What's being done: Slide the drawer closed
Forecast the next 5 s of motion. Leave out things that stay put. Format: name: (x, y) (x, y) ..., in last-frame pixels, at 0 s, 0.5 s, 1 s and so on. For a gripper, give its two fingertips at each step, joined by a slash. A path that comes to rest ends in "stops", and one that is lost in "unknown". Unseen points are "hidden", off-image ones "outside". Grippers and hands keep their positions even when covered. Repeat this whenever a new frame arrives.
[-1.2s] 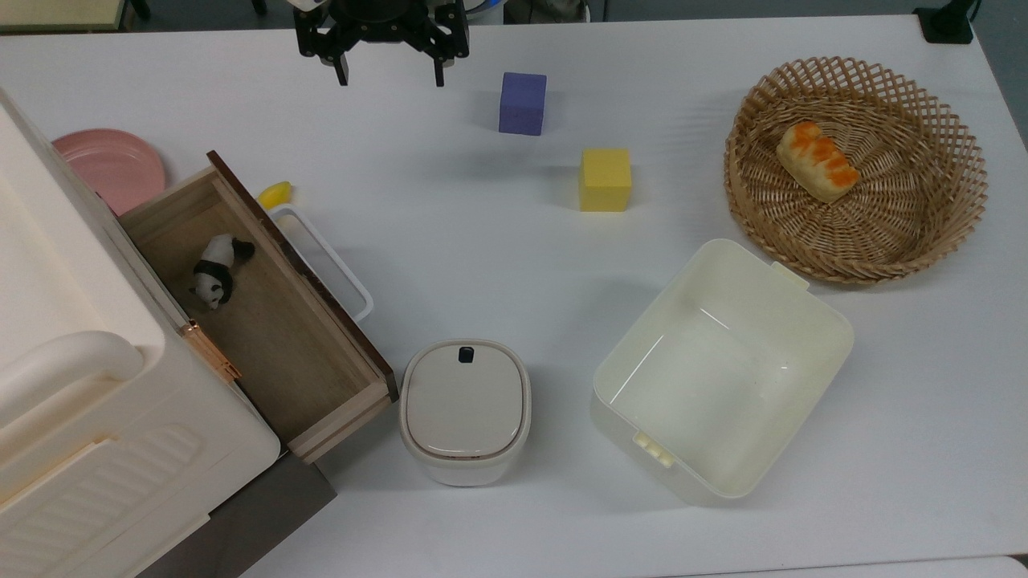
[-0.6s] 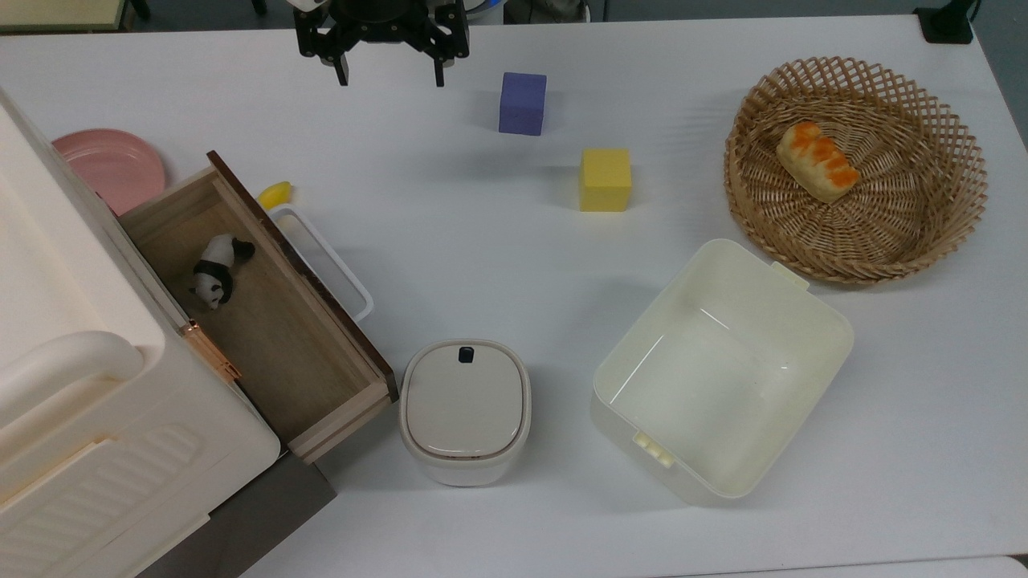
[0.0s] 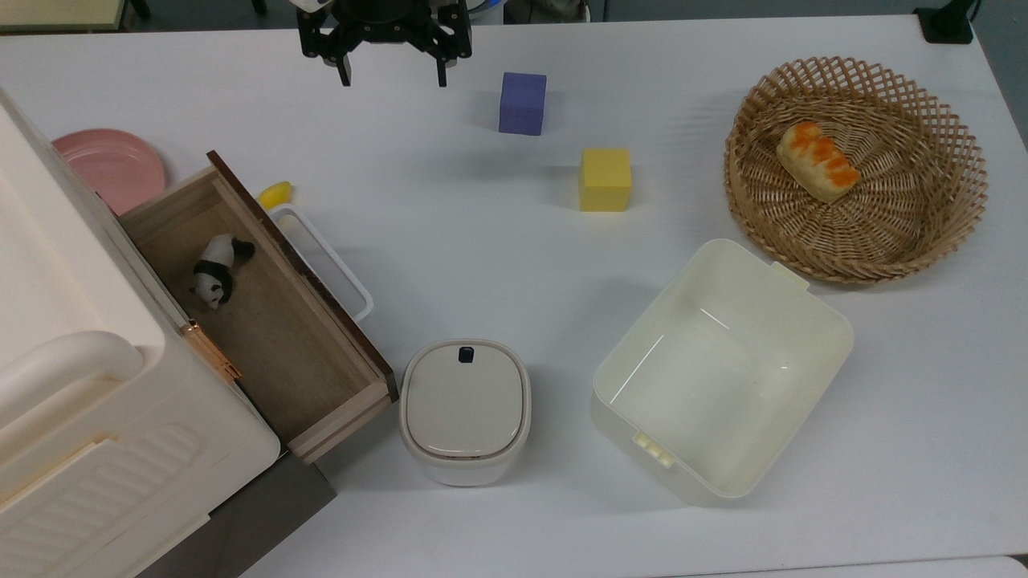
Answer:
wooden drawer with white handle: (254, 308) (254, 308) (254, 308) (254, 308) (254, 308) (246, 313) (207, 339) (164, 367) (157, 371) stops
gripper: (352, 80)/(440, 80) (354, 81)/(438, 81) (381, 88)/(414, 88) (415, 109)/(430, 114) (421, 177)/(425, 180) (362, 243)/(362, 244) (268, 295)/(268, 295) (247, 299)/(247, 300) (244, 300)/(245, 301) (232, 297)/(234, 300) (214, 272)/(235, 291)

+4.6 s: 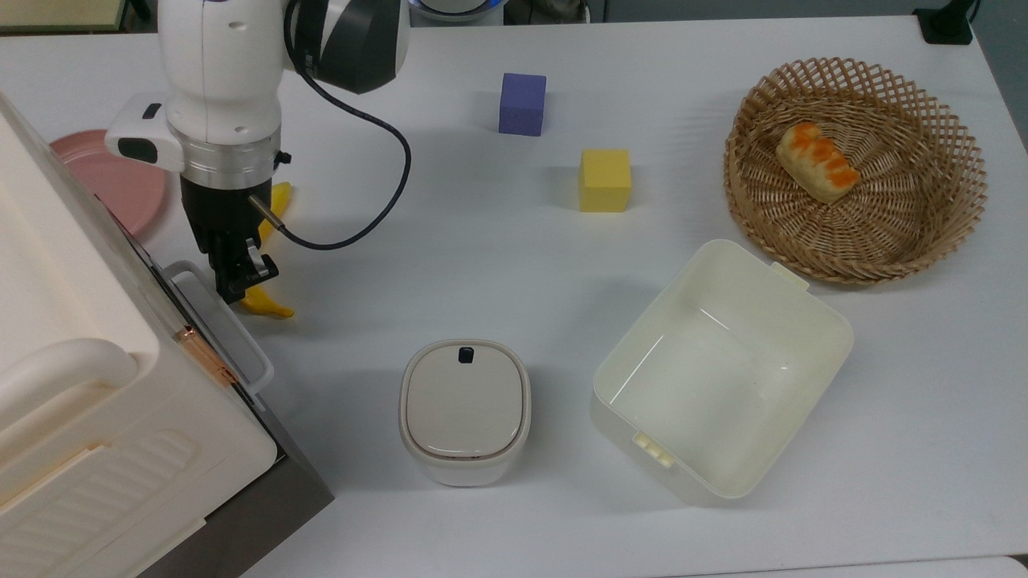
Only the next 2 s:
gripper: (229, 294)/(234, 300) (201, 252)/(231, 277) (239, 185)/(312, 225) (310, 139)/(391, 166) (369, 98)/(453, 113)

